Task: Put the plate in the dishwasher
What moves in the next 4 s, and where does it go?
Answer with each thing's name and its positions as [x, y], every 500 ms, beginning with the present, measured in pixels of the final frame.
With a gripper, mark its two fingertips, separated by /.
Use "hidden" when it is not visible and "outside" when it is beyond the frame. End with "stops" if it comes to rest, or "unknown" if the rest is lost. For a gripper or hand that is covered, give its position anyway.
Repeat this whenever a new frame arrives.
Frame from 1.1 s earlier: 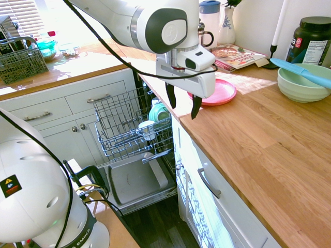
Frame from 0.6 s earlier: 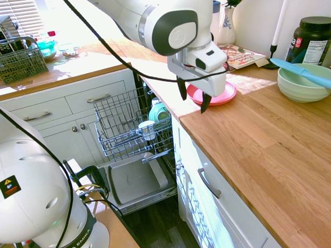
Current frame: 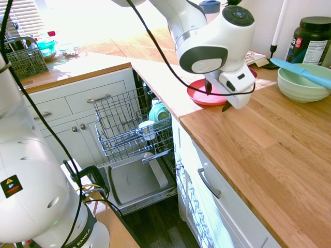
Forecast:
pink plate: [212, 92] [210, 91] [207, 89] [203, 84] [195, 59] [123, 75] [137, 90] [131, 102] [131, 109]
robot gripper: [208, 95]/[222, 112] [211, 95]/[220, 107] [212, 98]/[216, 105] [215, 90]/[217, 94] [214, 55]/[216, 58] [133, 64]/[136, 63] [138, 76]/[140, 74] [129, 87]/[131, 86] [128, 95]/[130, 93]

